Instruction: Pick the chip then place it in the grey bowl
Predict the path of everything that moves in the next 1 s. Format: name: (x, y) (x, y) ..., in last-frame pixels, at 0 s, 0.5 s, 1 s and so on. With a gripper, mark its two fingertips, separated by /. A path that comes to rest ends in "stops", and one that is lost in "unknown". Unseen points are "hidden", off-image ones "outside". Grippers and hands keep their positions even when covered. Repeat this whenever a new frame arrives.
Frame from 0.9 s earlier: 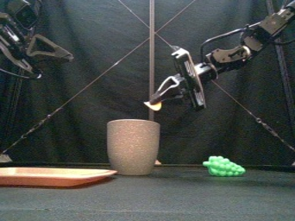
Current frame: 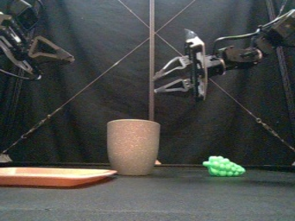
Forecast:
left gripper: (74, 59)/(72, 61) (77, 61)/(74, 63) (79, 63)/(77, 66)
right gripper: (153, 79)/(154, 91) (195, 60)/(193, 72) (201, 59)/(199, 66)

